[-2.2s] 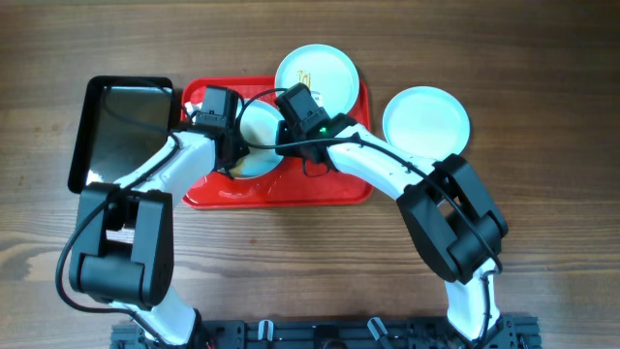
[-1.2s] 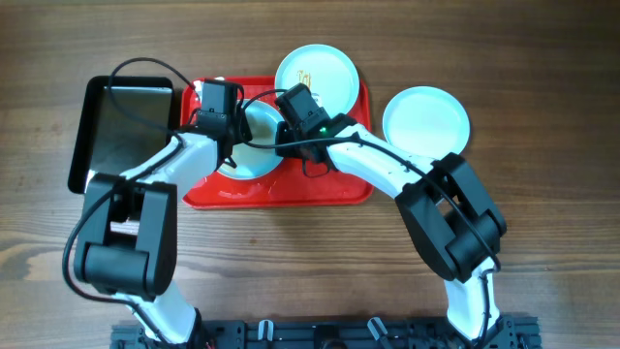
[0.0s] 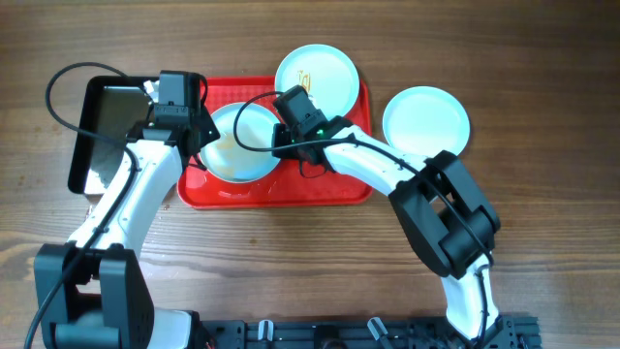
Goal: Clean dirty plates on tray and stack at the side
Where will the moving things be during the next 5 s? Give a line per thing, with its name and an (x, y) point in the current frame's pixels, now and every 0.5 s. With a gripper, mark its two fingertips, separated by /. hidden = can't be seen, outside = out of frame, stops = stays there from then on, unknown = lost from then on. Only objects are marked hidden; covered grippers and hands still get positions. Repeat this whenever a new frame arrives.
light blue plate: (240, 142) (243, 154) (306, 126) (302, 130) (299, 134) (325, 126) (439, 89) (427, 116) (425, 122) stops
light blue plate: (317, 84) (317, 84) (317, 84) (317, 84) (317, 84) (317, 84) (317, 84) (317, 84) (317, 84) (309, 96) (280, 141)
green and yellow sponge: hidden hidden (202, 140) (203, 140) (203, 140) (204, 141) (204, 140) (203, 140) (206, 141) (213, 131) (214, 134)
robot's left gripper: (190, 128)/(190, 128) (194, 131)/(194, 131) (193, 132)/(193, 132) (194, 130)/(194, 130) (194, 130)/(194, 130) (194, 134)/(194, 133) (194, 133)/(194, 133) (194, 131)/(194, 131) (186, 131)/(187, 131) (205, 121)/(205, 121) (206, 122)/(206, 122)
robot's right gripper: (280, 143)/(286, 144) (285, 149)/(285, 149) (348, 110)/(348, 110) (341, 105)/(341, 105) (329, 114)/(329, 114) (376, 100)/(377, 100) (474, 112)/(474, 112) (462, 143)/(466, 145) (373, 65)/(398, 67) (344, 101)/(352, 102) (309, 138)/(322, 138)

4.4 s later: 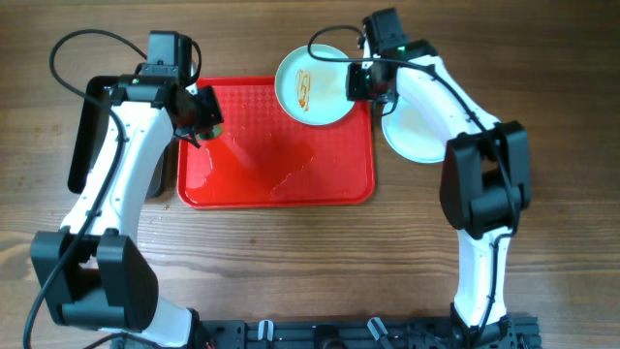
light blue plate: (317, 84) (280, 141) (276, 139) (271, 136) (269, 135) (266, 137) stops
green and yellow sponge: (212, 131) (214, 134) (216, 134) (232, 136) (252, 140) (254, 143) (258, 145) (262, 148) (258, 145) (259, 145) (247, 153)
robot's left gripper: (203, 118)/(203, 118) (206, 122)/(206, 122) (209, 127)/(209, 127) (223, 120)/(224, 120) (246, 130)/(246, 130) (251, 134)/(251, 134) (259, 156)/(259, 156) (242, 127)/(242, 127) (265, 146)/(265, 146) (237, 133)/(237, 133) (251, 152)/(251, 152)
robot's right gripper: (348, 91)/(362, 92) (318, 140)/(325, 140) (308, 128)/(320, 126) (310, 136)/(311, 136) (306, 136)/(307, 136) stops

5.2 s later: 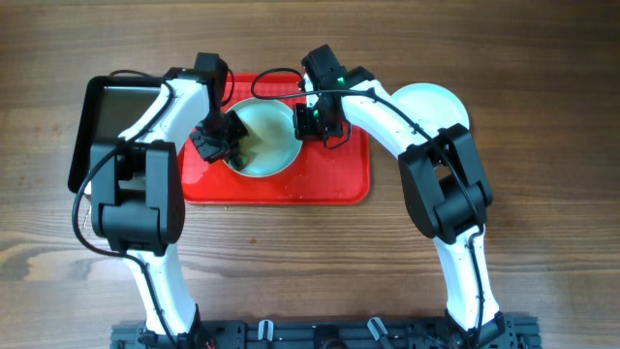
light blue plate: (261, 137) (261, 140) (262, 141) (260, 140) (256, 140) (252, 141) (251, 142) (269, 139) (294, 120) (329, 78) (335, 68)
green and yellow sponge: (237, 157) (220, 127) (243, 149) (234, 151) (229, 152) (227, 155) (222, 148) (204, 126) (220, 128) stops
robot's left gripper: (231, 156)/(231, 156) (191, 109)/(191, 109) (250, 152)/(250, 152) (229, 144)/(229, 144) (201, 116)/(201, 116) (244, 155)/(244, 155) (206, 142)/(206, 142) (195, 115)/(197, 114) (212, 119)/(213, 119) stops
robot's right gripper: (300, 136)/(301, 136) (302, 137)/(302, 137) (302, 136)/(303, 136) (301, 137)/(301, 137) (302, 137)/(302, 137) (302, 137)/(303, 137) (293, 140)/(294, 140) (292, 137)/(293, 137) (344, 105)/(344, 105) (373, 79)/(373, 79) (366, 74)/(367, 74)

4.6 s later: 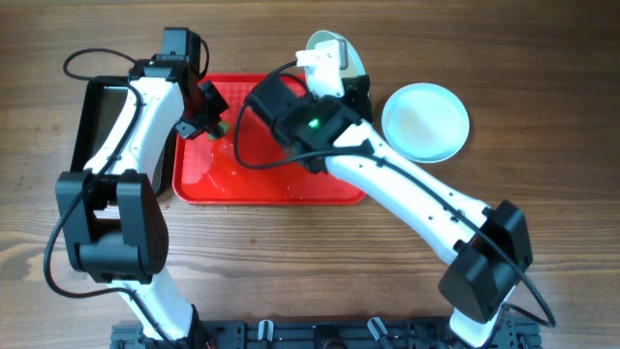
light blue plate: (336, 70) (335, 68) (407, 80) (425, 122) stops
green and yellow sponge: (218, 129) (218, 129) (219, 128) (217, 130) (167, 142) (128, 151) stops
robot's left gripper: (211, 122)/(211, 122) (212, 121)/(212, 121) (212, 121)/(212, 121) (210, 123)/(210, 123) (136, 123)/(140, 122) (108, 147)/(150, 129) (105, 121)/(150, 98) (87, 107)/(139, 81) (86, 100)/(150, 87) (138, 163)/(196, 161) (148, 176)/(203, 174)
robot's right gripper: (367, 79)/(368, 78) (364, 79)/(365, 79) (451, 85)/(452, 86) (447, 131)/(465, 140) (401, 105)/(427, 112) (400, 106)/(427, 113) (393, 99)/(434, 108) stops

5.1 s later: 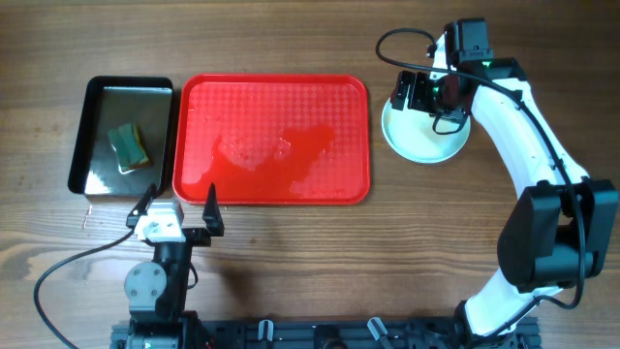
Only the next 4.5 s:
robot's right gripper: (393, 98)/(435, 108) (393, 99)/(435, 108) (393, 98)/(435, 107) (492, 86)/(559, 90) (425, 173)/(486, 152) (410, 193)/(462, 171) stops

